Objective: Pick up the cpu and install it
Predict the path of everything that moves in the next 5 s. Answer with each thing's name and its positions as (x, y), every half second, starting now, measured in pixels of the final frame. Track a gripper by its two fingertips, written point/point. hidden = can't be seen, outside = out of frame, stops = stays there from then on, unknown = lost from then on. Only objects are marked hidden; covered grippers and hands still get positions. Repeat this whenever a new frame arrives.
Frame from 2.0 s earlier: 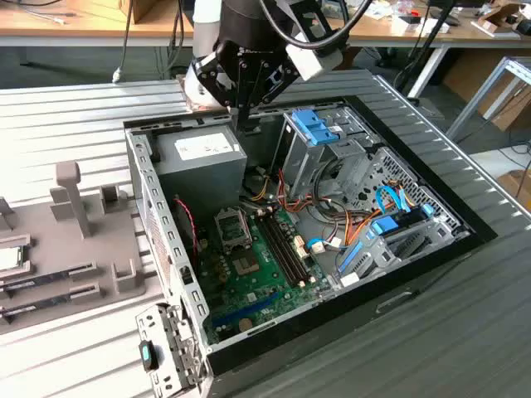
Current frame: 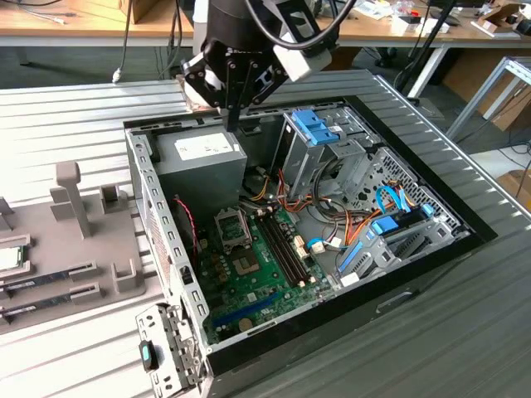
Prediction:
gripper: (230, 126)/(230, 126) (229, 126)/(228, 126) (228, 126)/(227, 127) (225, 127)/(225, 127) (222, 127)/(222, 127) (219, 127)/(219, 128) (217, 128)/(216, 128) (214, 128)/(214, 128) (211, 128)/(211, 129) stops

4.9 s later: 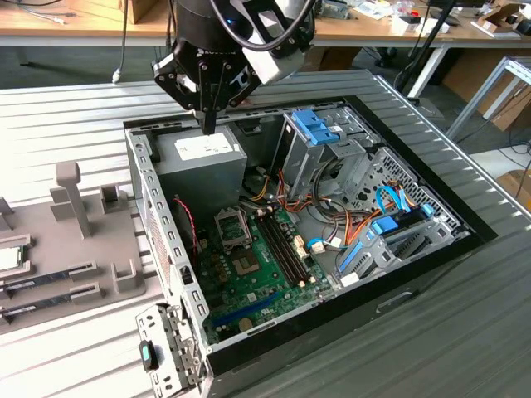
gripper: (208, 129)/(207, 129) (205, 129)/(205, 129) (203, 129)/(203, 130) (200, 130)/(200, 130) (197, 130)/(197, 130) (193, 131)/(193, 131) (190, 131)/(190, 131) (188, 131)/(187, 131) (184, 132)/(184, 132) (182, 132)/(182, 132) (178, 133)/(177, 133)

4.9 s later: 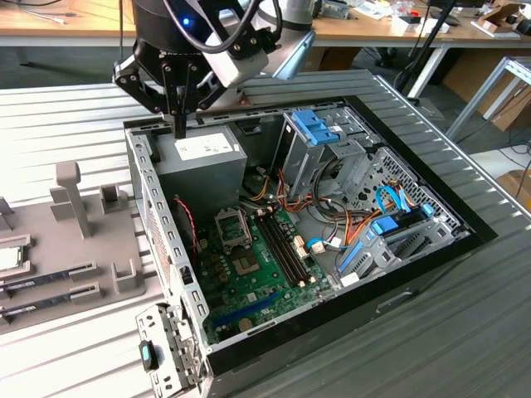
gripper: (179, 132)/(178, 132) (175, 133)/(175, 133) (172, 133)/(172, 133) (170, 134)/(169, 134) (166, 134)/(166, 134) (162, 134)/(162, 135) (160, 135)/(159, 135) (157, 135)/(156, 135) (153, 136)/(152, 136) (149, 136)/(149, 136) (146, 136)/(146, 136)

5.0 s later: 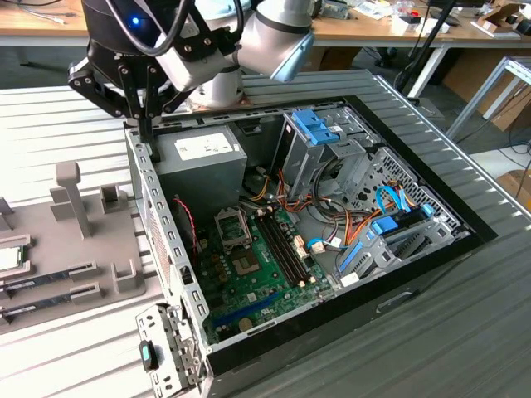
gripper: (146, 136)/(146, 136) (143, 137)/(142, 137) (139, 137)/(138, 137) (135, 138)/(134, 138) (132, 138)/(132, 138) (129, 139)/(128, 139) (126, 139)/(125, 139) (122, 139)/(121, 140) (118, 140)/(118, 140) (114, 140)/(114, 140) (112, 141)/(111, 141)

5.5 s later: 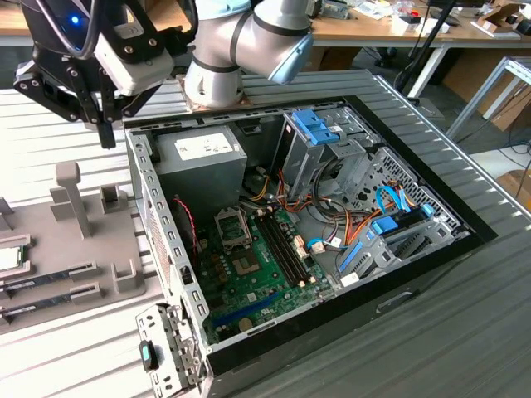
gripper: (108, 141)/(108, 141) (105, 142)/(104, 142) (101, 142)/(101, 142) (98, 142)/(97, 142) (95, 143)/(94, 143) (91, 143)/(91, 143) (88, 144)/(88, 144) (83, 144)/(83, 144) (80, 145)/(79, 145) (76, 145)/(75, 145) (72, 146)/(72, 146)

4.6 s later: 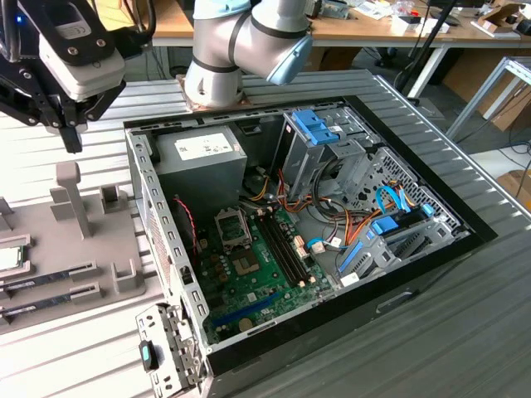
gripper: (75, 145)/(74, 145) (72, 146)/(71, 146) (69, 146)/(68, 146) (65, 146)/(65, 147) (61, 147)/(61, 147) (58, 147)/(57, 147) (54, 148)/(54, 148) (50, 148)/(49, 148) (45, 149)/(44, 149) (39, 150)/(38, 150) (35, 150)/(34, 150)

